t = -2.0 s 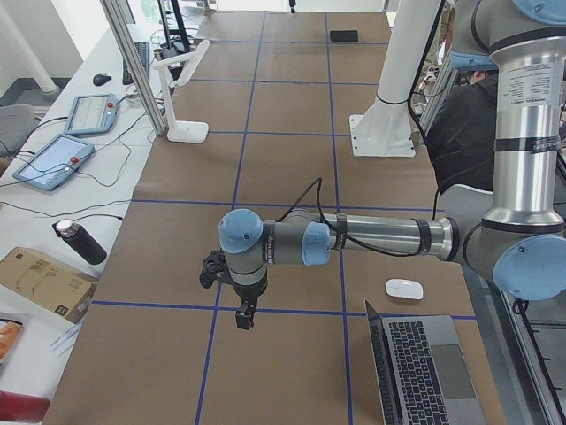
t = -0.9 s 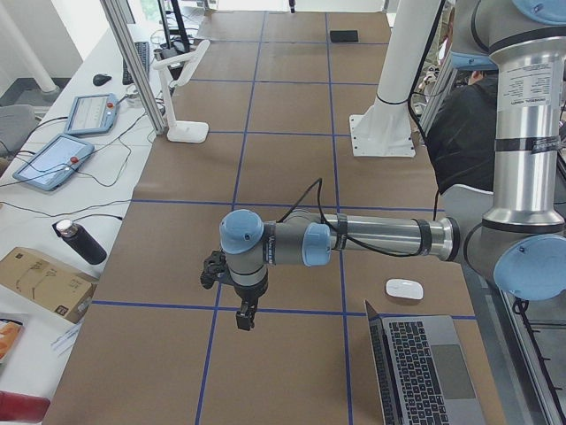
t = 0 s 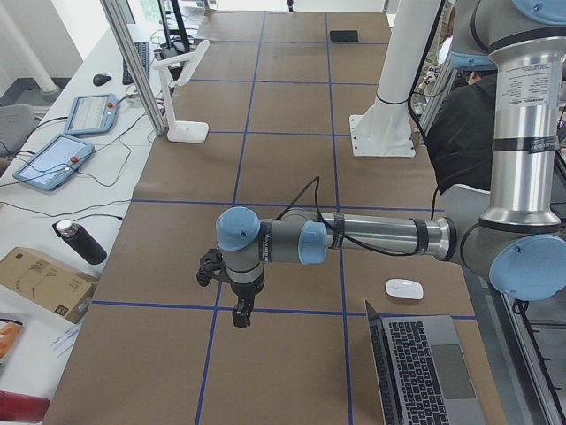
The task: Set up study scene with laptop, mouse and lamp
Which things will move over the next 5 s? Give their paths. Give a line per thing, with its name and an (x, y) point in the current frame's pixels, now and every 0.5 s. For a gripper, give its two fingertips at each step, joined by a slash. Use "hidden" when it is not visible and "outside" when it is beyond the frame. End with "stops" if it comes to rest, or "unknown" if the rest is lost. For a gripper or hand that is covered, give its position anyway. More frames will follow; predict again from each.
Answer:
robot's left gripper: (247, 323)/(257, 292) (244, 321)/(255, 290) (253, 338)/(258, 302) (295, 339)/(281, 303) (341, 318)/(309, 297) (367, 334)/(330, 324) (383, 346)/(346, 339) (387, 360)/(349, 355) (396, 365)/(358, 364) (402, 368)/(369, 367) (391, 368)/(381, 367)

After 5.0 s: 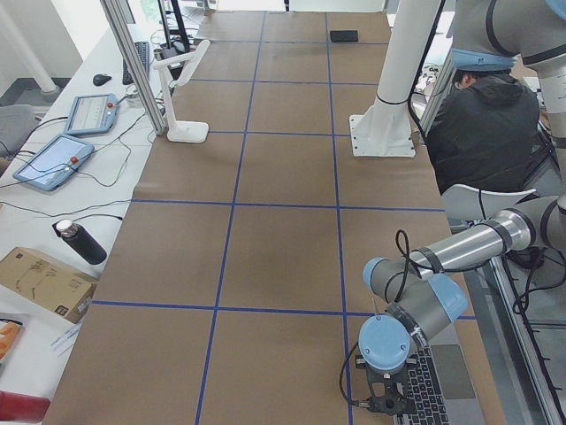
grey laptop: (419, 370) (399, 362) (378, 353) (339, 295) (301, 238) (295, 196) (301, 160) (302, 143) (298, 144) (294, 146) (289, 150)
robot's left gripper: (393, 367)/(380, 367) (377, 364)/(375, 364) (346, 325)/(344, 325) (295, 266)/(293, 266) (266, 190)/(264, 190) (272, 133)/(270, 134) (276, 109)/(275, 109) (288, 108)/(286, 108) (285, 115)/(283, 116) (277, 121)/(276, 121) (269, 126)/(268, 126)

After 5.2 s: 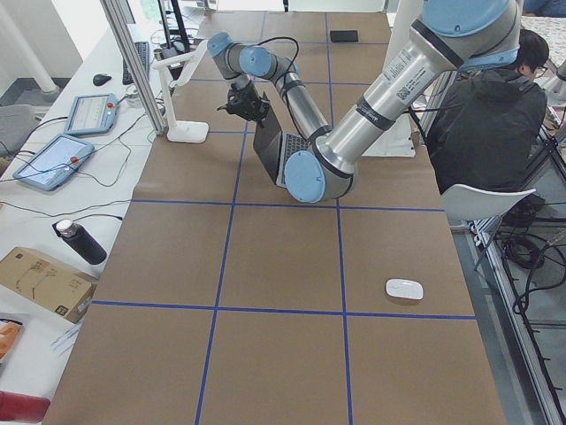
grey laptop: (286, 151) (283, 155) (281, 158) (278, 160) (275, 160) stops
robot's left gripper: (264, 127)/(263, 127) (256, 131)/(255, 131) (254, 133)/(252, 133) (250, 137)/(249, 137) (248, 137)/(247, 138) (246, 139)/(245, 139) (244, 139)/(242, 139) (251, 134)/(232, 137) (243, 128)/(220, 127) (246, 128)/(224, 120) (244, 141)/(230, 126)

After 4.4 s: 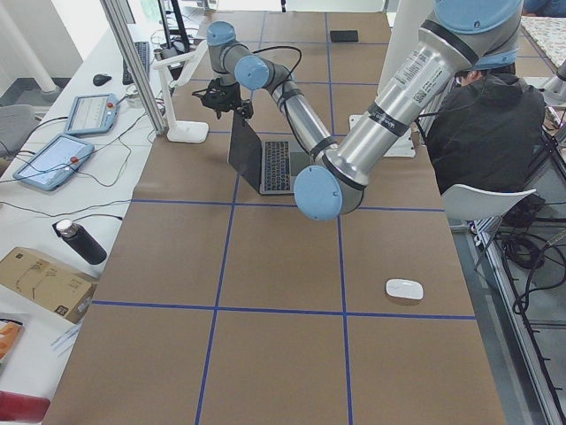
robot's left gripper: (244, 126)/(221, 119) (245, 137)/(229, 123) (243, 156)/(237, 139) (240, 170)/(240, 152) (240, 168)/(241, 150) (240, 165)/(241, 146) (240, 164)/(242, 145) (241, 161)/(242, 143) stops
robot's right gripper: (285, 13)/(284, 7) (284, 11)/(283, 5) (294, 13)/(290, 7) (313, 17)/(307, 14) (325, 23)/(318, 22) (330, 28)/(322, 29) (332, 31)/(324, 32) (335, 32)/(328, 33) (337, 33)/(330, 34) (339, 32)/(333, 34) (342, 32)/(335, 34)

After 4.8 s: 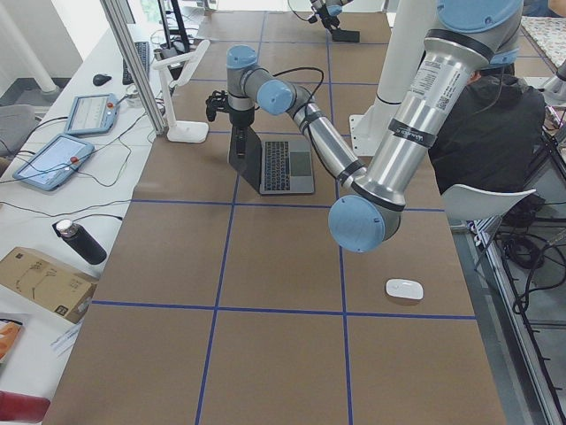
black mouse pad: (346, 36) (344, 35) (342, 35) (340, 34) (329, 35) (317, 37) (310, 44) (311, 63) (307, 79) (302, 95) (298, 107)
robot's left gripper: (241, 158)/(243, 140) (241, 157)/(243, 139) (241, 157)/(243, 138) (242, 157)/(243, 138) (243, 162)/(245, 144) (246, 166)/(247, 147) (248, 173)/(249, 155) (250, 185)/(251, 165) (250, 189)/(251, 170) stops
robot's right gripper: (341, 32)/(334, 34) (342, 34)/(338, 35) (341, 35)/(341, 35) (339, 29)/(338, 29) (328, 21)/(328, 21) (312, 23)/(312, 23) (307, 38)/(307, 38) (308, 58)/(308, 58) (302, 80)/(302, 80) (294, 96)/(294, 96) (287, 106)/(287, 106)

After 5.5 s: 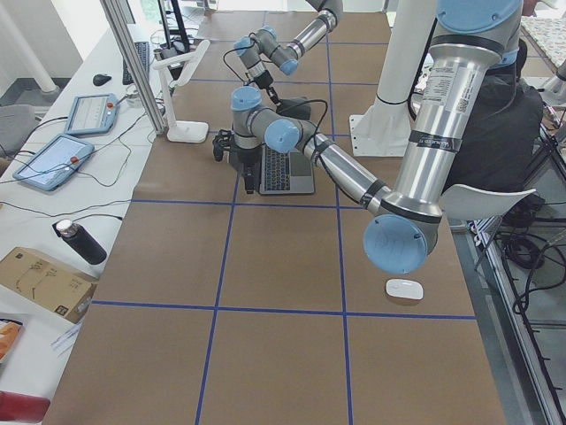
robot's right gripper: (282, 110)/(282, 110) (280, 113)/(280, 113) (281, 117)/(281, 117) (281, 118)/(281, 118) (280, 118)/(280, 118) (281, 118)/(281, 118) (281, 118)/(281, 118) (282, 118)/(282, 118) (281, 120)/(281, 116) (279, 119)/(279, 113) (273, 120)/(271, 114)

